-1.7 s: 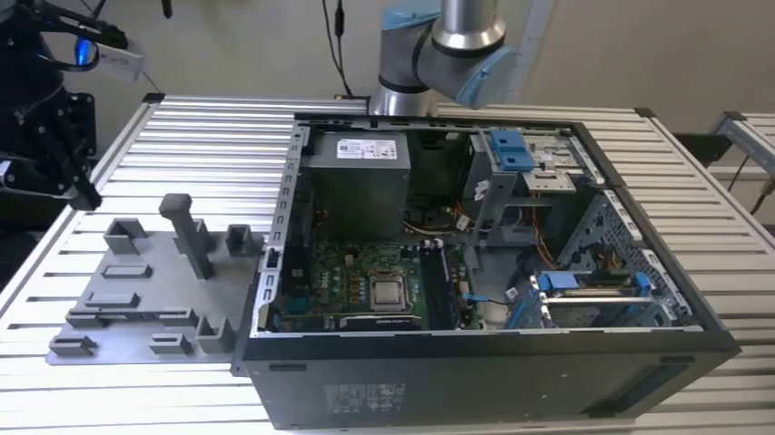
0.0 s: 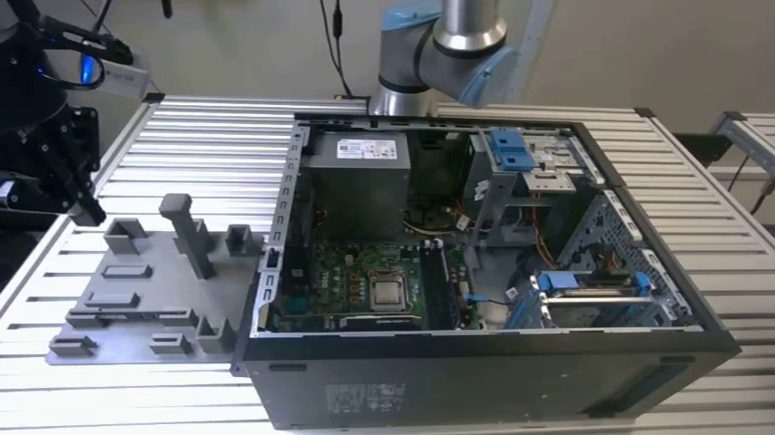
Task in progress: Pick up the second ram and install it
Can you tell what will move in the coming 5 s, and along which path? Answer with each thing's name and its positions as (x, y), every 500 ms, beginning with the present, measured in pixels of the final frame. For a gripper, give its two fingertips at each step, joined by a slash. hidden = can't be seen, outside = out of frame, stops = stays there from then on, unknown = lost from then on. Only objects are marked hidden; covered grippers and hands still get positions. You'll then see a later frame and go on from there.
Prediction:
gripper: (92, 221)/(92, 221) (92, 221)/(92, 221) (96, 216)/(89, 227) (100, 209)/(84, 234) (100, 209)/(84, 234) (100, 209)/(84, 234) (101, 211)/(86, 236) (103, 214)/(87, 239) (105, 217)/(90, 242) (107, 220)/(92, 245) (109, 223)/(95, 248)

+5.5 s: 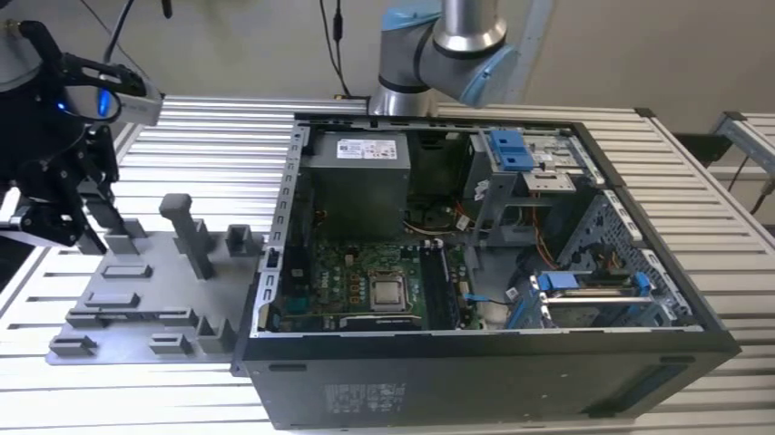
gripper: (112, 226)/(97, 251) (114, 229)/(99, 253) (116, 232)/(102, 257) (118, 235)/(104, 260) (121, 239)/(107, 264) (120, 242)/(107, 267) (121, 247)/(108, 271) (121, 252)/(108, 276) (122, 257)/(109, 281) (123, 262)/(111, 286) (124, 268)/(111, 292)

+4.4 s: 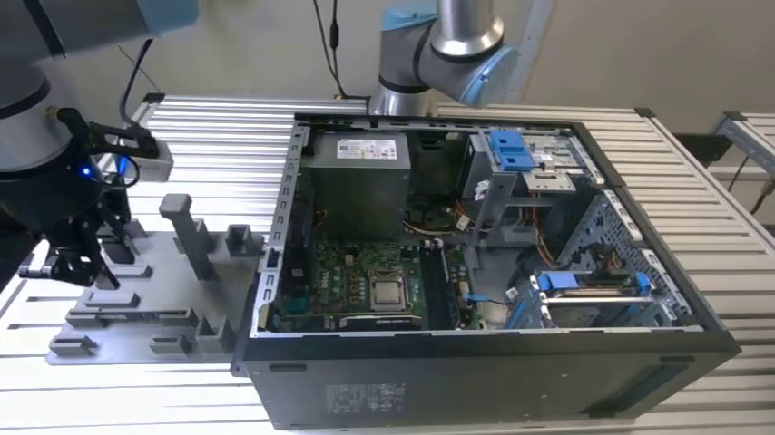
gripper: (123, 261)/(110, 285) (124, 266)/(112, 290) (122, 272)/(110, 296) (123, 277)/(110, 301) (125, 281)/(113, 305) (128, 285)/(116, 308) (129, 289)/(117, 312) (131, 293)/(119, 316) (131, 297)/(120, 320) (133, 300)/(121, 323) (133, 303)/(122, 326)

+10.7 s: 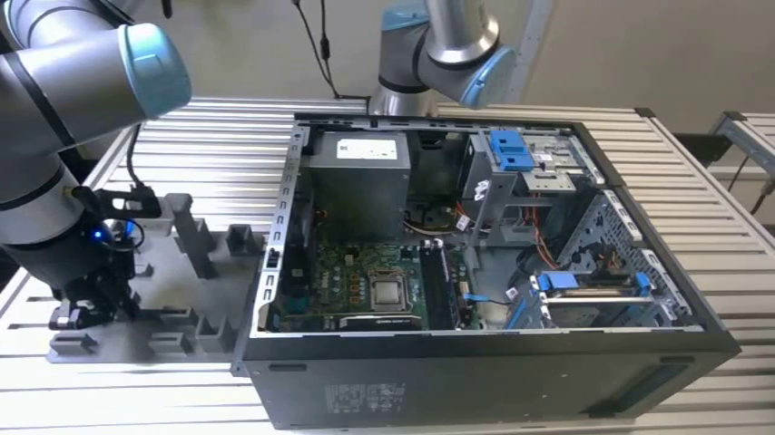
RAM stick: (130, 314) (129, 313) (128, 312) (127, 312) (124, 308) (122, 305) (120, 303) (119, 301) (117, 299) stops
gripper: (130, 314)/(128, 317) (130, 313)/(128, 316) (129, 312)/(127, 315) (128, 311)/(126, 314) (126, 309)/(124, 312) (123, 305)/(121, 308) (120, 302)/(119, 305) (119, 300)/(117, 303) (118, 299)/(116, 302) stops

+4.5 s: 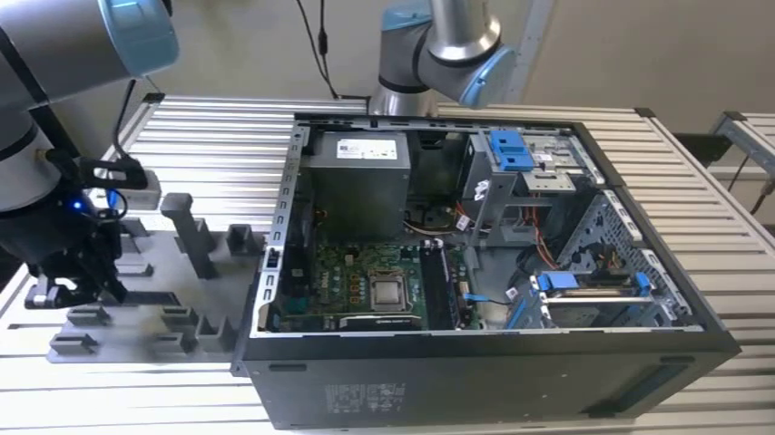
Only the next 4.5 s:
RAM stick: (116, 297) (114, 295) (112, 293) (111, 291) (109, 289) (107, 286) (105, 283) (102, 279) (100, 275) (98, 271)
gripper: (116, 297)/(115, 300) (115, 295)/(113, 298) (113, 292)/(111, 295) (111, 291)/(110, 294) (110, 289)/(108, 292) (107, 285)/(106, 288) (105, 282)/(103, 285) (102, 279)/(100, 282) (99, 275)/(98, 278) (97, 272)/(95, 275)

